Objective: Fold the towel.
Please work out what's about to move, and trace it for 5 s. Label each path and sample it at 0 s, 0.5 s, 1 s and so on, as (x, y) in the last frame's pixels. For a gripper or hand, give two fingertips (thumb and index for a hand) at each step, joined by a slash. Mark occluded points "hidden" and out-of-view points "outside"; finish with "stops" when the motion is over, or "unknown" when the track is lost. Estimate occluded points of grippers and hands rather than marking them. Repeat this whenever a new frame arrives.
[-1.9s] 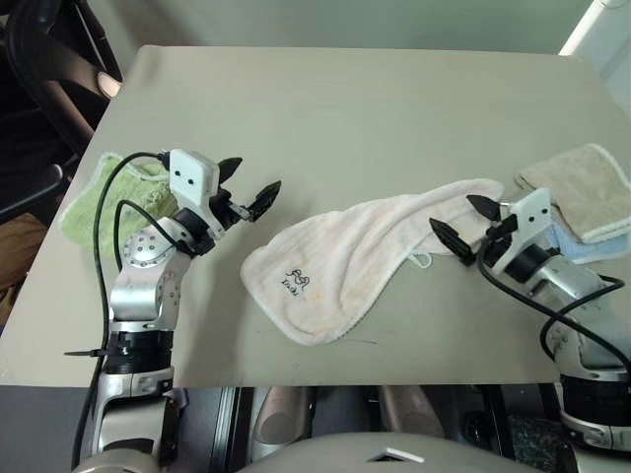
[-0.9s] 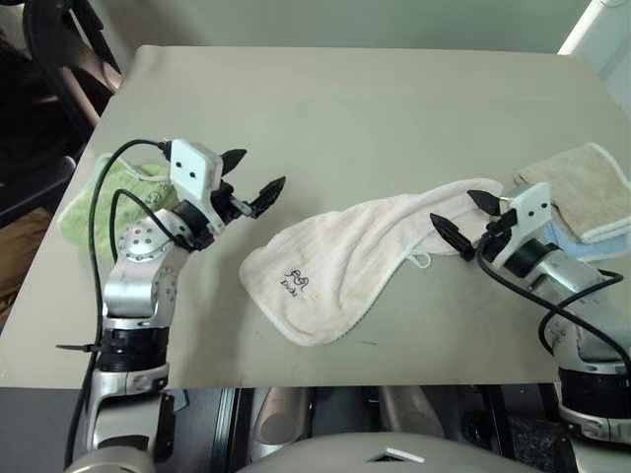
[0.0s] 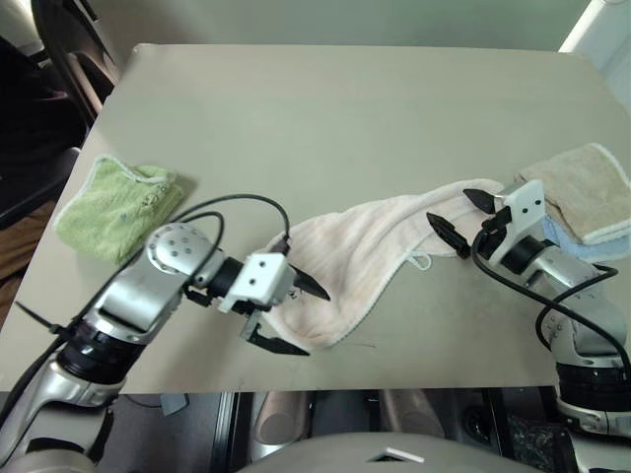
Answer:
pale pink towel: (357, 252) (357, 252) (363, 248) (374, 240) (375, 239) (374, 238) (373, 236) (358, 177) (340, 103) (351, 180) (353, 212)
left gripper: (330, 300)/(310, 355) (328, 326)/(300, 373) (320, 323)/(317, 332) (294, 287)/(292, 296) (284, 283)/(284, 293) (283, 282)/(283, 292) (283, 281)/(283, 291) (245, 187)/(247, 195) (198, 73)/(202, 78) (207, 151)/(210, 156) (200, 185)/(203, 189)
right gripper: (462, 190)/(426, 212) (469, 209)/(433, 232) (474, 203)/(437, 226) (504, 174)/(465, 207) (511, 178)/(486, 220) (499, 184)/(487, 208) (488, 189)/(488, 197) (515, 150)/(515, 158) (550, 104)/(548, 110) (530, 190)/(527, 196) (533, 225)/(528, 231)

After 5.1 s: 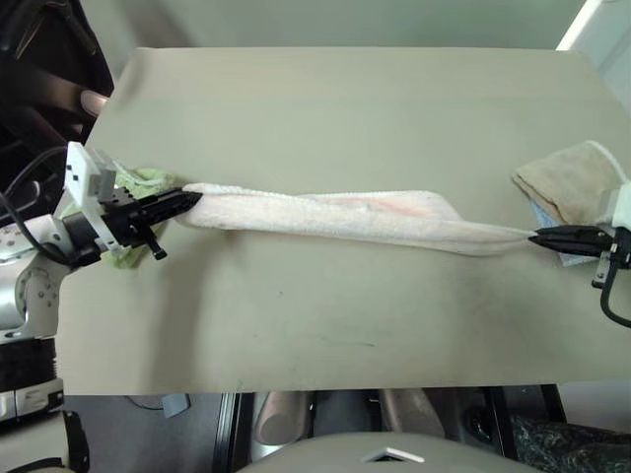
pale pink towel: (353, 219) (344, 216) (341, 213) (342, 211) (347, 230) (337, 214) stops
left gripper: (199, 192)/(202, 196) (207, 197)/(210, 201) (210, 193)/(213, 197) (216, 187)/(219, 191) (215, 234)/(218, 237) (212, 191)/(215, 194) (199, 179)/(226, 204) (171, 157)/(210, 179) (180, 124)/(224, 153) (211, 135)/(250, 167) (232, 140)/(269, 172)
right gripper: (533, 232)/(528, 238) (504, 183)/(500, 190) (489, 179)/(485, 185) (490, 180)/(486, 186) (509, 234)/(505, 240) (480, 188)/(477, 194) (498, 179)/(480, 215) (534, 183)/(501, 218) (495, 209)/(466, 222) (465, 228)/(460, 222) (462, 243)/(451, 219)

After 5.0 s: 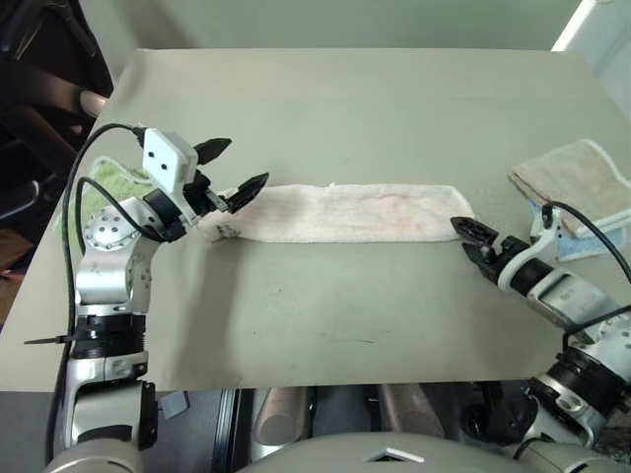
pale pink towel: (337, 214) (337, 214) (369, 215) (361, 214) (353, 215) (353, 214) (353, 214) (353, 214) (354, 214) (355, 213) (343, 210)
left gripper: (232, 140)/(269, 172) (235, 141)/(272, 174) (235, 143)/(272, 175) (246, 144)/(281, 175) (251, 146)/(286, 178) (248, 160)/(285, 188) (254, 196)/(283, 212) (254, 241)/(256, 253) (288, 230)/(281, 243) (286, 208)/(276, 227) (269, 202)/(268, 210)
right gripper: (462, 243)/(451, 219) (460, 234)/(452, 203) (503, 224)/(499, 216) (438, 214)/(434, 208) (391, 215)/(384, 217) (401, 194)/(382, 214) (406, 191)/(401, 194) (403, 175)/(399, 177) (406, 153)/(402, 156) (415, 171)/(411, 173) (433, 189)/(429, 191)
hand on the right: outside outside outside outside outside outside outside (9, 223)/(17, 237) (8, 190)/(17, 202) (8, 188)/(13, 199) (1, 217)/(4, 226)
hand on the left: outside outside outside outside outside outside outside (20, 231)/(36, 243) (27, 219)/(40, 235) (27, 214)/(38, 229) outside

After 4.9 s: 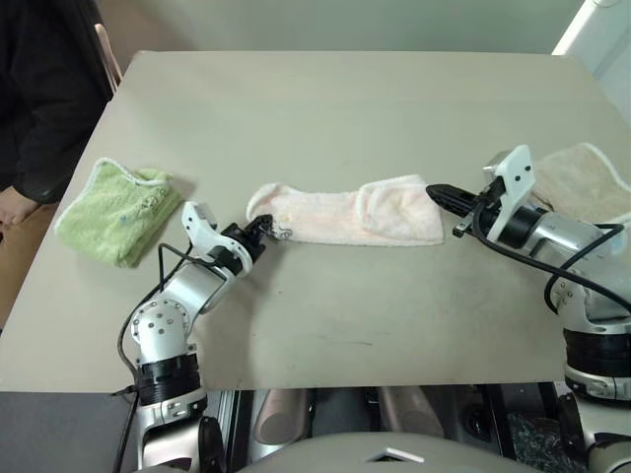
pale pink towel: (350, 213) (315, 197) (341, 208) (343, 208) (343, 208) (341, 208) (345, 207) (352, 204) (354, 198) (198, 118) (85, 143)
left gripper: (271, 216)/(270, 224) (259, 146)/(257, 154) (370, 226)/(373, 230) (320, 169)/(339, 177) (301, 158)/(311, 167) (281, 160)/(281, 170) (303, 190)/(293, 203) (329, 202)/(317, 217) (332, 195)/(325, 206) (172, 112)/(173, 122) (86, 149)/(89, 158)
right gripper: (429, 187)/(425, 189) (448, 198)/(444, 200) (453, 199)/(449, 201) (417, 179)/(413, 181) (389, 176)/(385, 178) (397, 180)/(393, 182) (408, 175)/(404, 177) (418, 177)/(414, 179) (430, 193)/(426, 195) (435, 199)/(432, 201) (431, 196)/(428, 198)
hand on the right: (1, 217)/(4, 226) outside outside outside outside outside outside outside (1, 264)/(5, 276) outside outside

